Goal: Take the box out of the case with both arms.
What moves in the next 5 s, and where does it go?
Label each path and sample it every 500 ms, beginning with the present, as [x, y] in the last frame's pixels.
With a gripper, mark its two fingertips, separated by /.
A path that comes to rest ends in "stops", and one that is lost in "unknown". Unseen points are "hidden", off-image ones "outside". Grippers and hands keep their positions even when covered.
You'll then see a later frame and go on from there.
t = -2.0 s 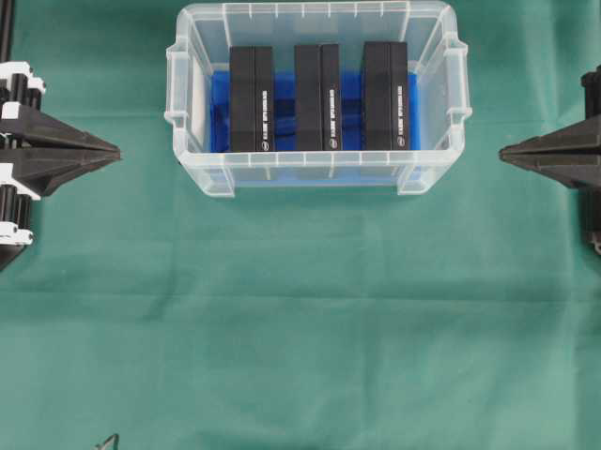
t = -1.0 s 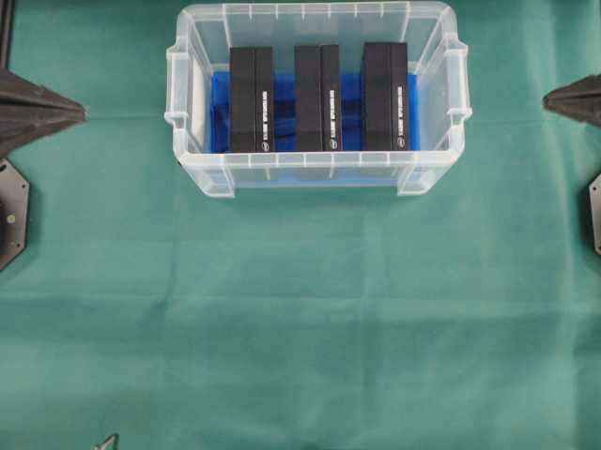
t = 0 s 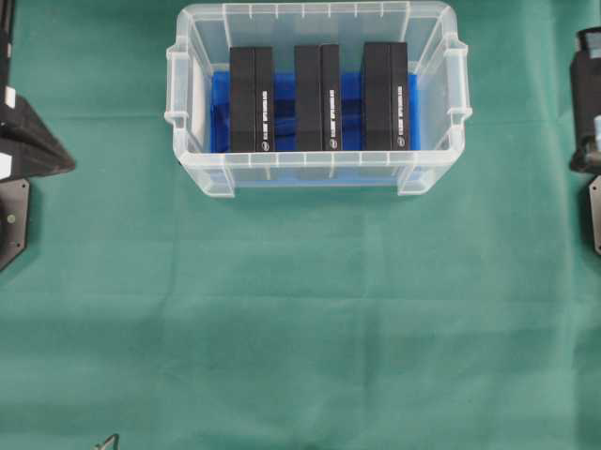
robot's left gripper: [66, 166]/[65, 173] [42, 176]/[43, 183] [29, 172]/[34, 174] [30, 169]/[36, 169] [29, 88]/[35, 88] [26, 81]/[41, 81] [8, 86]/[79, 91] [6, 86]/[76, 87] [16, 87]/[90, 90] [99, 68]/[175, 72] [166, 59]/[240, 66]
robot's right gripper: [585, 174]/[585, 172] [591, 173]/[591, 171] [590, 155]/[591, 154] [589, 149]/[591, 149] [597, 67]/[599, 67] [596, 58]/[598, 58] [554, 64]/outside [540, 56]/outside [511, 63]/[585, 63] [415, 49]/[490, 46] [360, 44]/[433, 40]

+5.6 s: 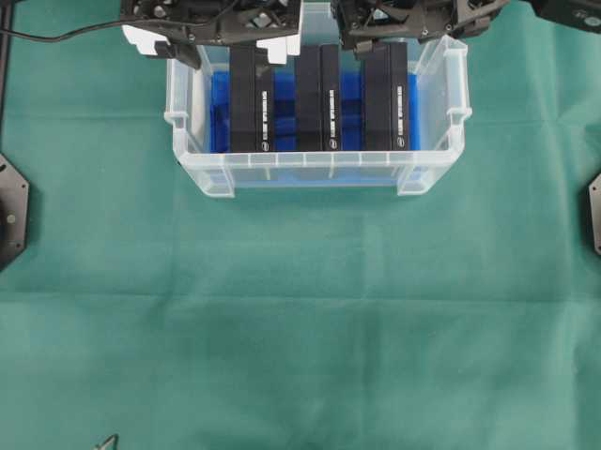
robot's left gripper: [193, 60]/[264, 67] [205, 62]/[275, 70] [210, 62]/[279, 70] [211, 61]/[281, 69] [211, 60]/[281, 68] [211, 59]/[281, 67] [214, 58]/[283, 65] [216, 72]/[282, 79] [220, 86]/[281, 92] [218, 92]/[277, 96] [215, 96]/[274, 101]
robot's right gripper: [353, 42]/[426, 37] [353, 42]/[426, 38] [353, 43]/[426, 38] [354, 44]/[428, 39] [355, 43]/[428, 38] [353, 46]/[426, 42] [354, 50]/[427, 45] [354, 65]/[424, 60] [356, 80]/[423, 78] [353, 86]/[418, 84] [353, 90]/[417, 88]

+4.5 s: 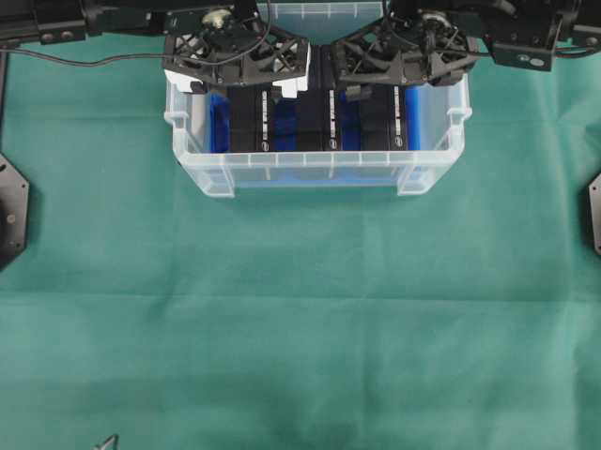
black box: [252, 104] [254, 104] [251, 105] [250, 106] [247, 103] [246, 86] [247, 63] [248, 39] [245, 25] stops
black box: [383, 101] [379, 101] [386, 101] [385, 101] [386, 93] [388, 72] [390, 45] [393, 19] [393, 20] stops
robot's left gripper: [218, 91]/[277, 96] [215, 96]/[274, 101] [217, 100]/[263, 106] [217, 101]/[264, 106] [217, 95]/[265, 101] [223, 72]/[274, 79] [225, 29]/[281, 36] outside outside stops
robot's right gripper: [353, 86]/[418, 84] [353, 90]/[417, 88] [369, 91]/[414, 90] [363, 91]/[408, 90] [364, 80]/[409, 80] [362, 41]/[413, 41] outside outside stops

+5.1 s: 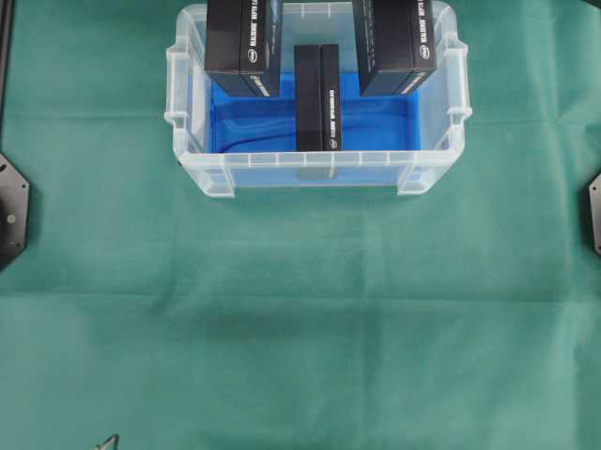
black box: [244, 24] [244, 24] [244, 24] [245, 26] [249, 50] [259, 143] [245, 244] [241, 263] [237, 274] [236, 276] [236, 280]
black box: [393, 23] [393, 22] [394, 22] [398, 27] [416, 61] [431, 139] [435, 219] [438, 242] [440, 259] [441, 264] [441, 269]
robot's left gripper: outside outside outside outside outside/[283, 6] [229, 118]/[296, 123] [204, 224]/[272, 226] [198, 251]/[266, 252] [196, 252]/[264, 253] [195, 253]/[263, 255] [194, 257]/[262, 260]
robot's right gripper: outside outside outside outside [382, 8]/[445, 10] [395, 120]/[461, 117] [407, 203]/[475, 198] [417, 238]/[486, 233] [417, 238]/[486, 234] [418, 246]/[487, 242] [418, 249]/[487, 245]

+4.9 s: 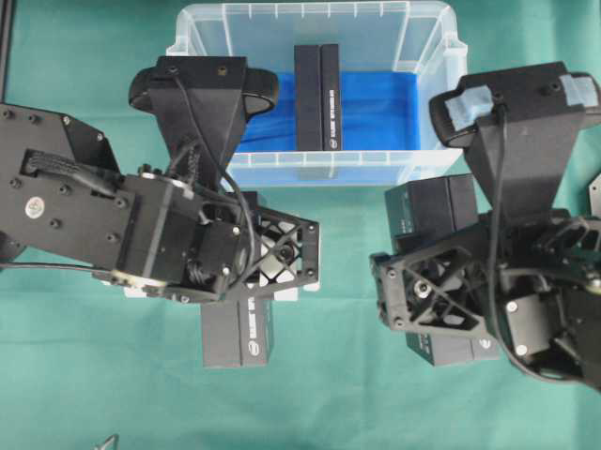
black box: [236, 279] [235, 280] [239, 290] [236, 300] [253, 320] [254, 321] [248, 322] stops
black box: [441, 269] [439, 270] [419, 286] [401, 301] [396, 308] [395, 308] [395, 302] stops
robot's left gripper: [194, 257]/[262, 259] [194, 257]/[261, 259] [193, 261]/[258, 263] [200, 293]/[255, 293] [220, 312]/[270, 314] [224, 309]/[273, 313] [210, 313]/[277, 318] [209, 312]/[275, 318] [210, 308]/[277, 313] [196, 286]/[272, 292] [173, 257]/[259, 266]
robot's right gripper: [418, 250]/[487, 246] [416, 251]/[485, 247] [404, 262]/[468, 258] [383, 288]/[437, 287] [377, 296]/[426, 296] [378, 297]/[426, 296] [369, 297]/[437, 295] [369, 296]/[437, 295] [360, 296]/[428, 295] [368, 283]/[445, 280] [385, 242]/[472, 236]

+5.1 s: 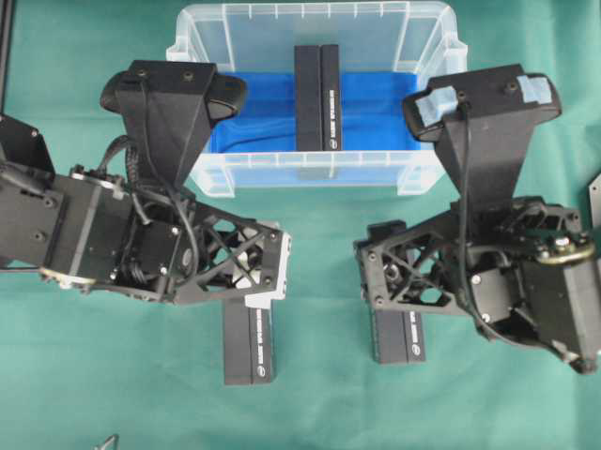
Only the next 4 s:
robot's left gripper: [169, 255]/[256, 265] [167, 254]/[254, 263] [152, 251]/[239, 260] [66, 243]/[153, 247] outside/[68, 230] outside/[66, 229] outside/[74, 202] outside/[80, 139] outside/[74, 94]
robot's right gripper: [385, 241]/[474, 235] [386, 239]/[474, 234] [398, 249]/[487, 239] [497, 236]/[589, 229] [560, 218]/outside [544, 223]/outside [543, 205]/outside [549, 142]/outside [534, 68]/outside

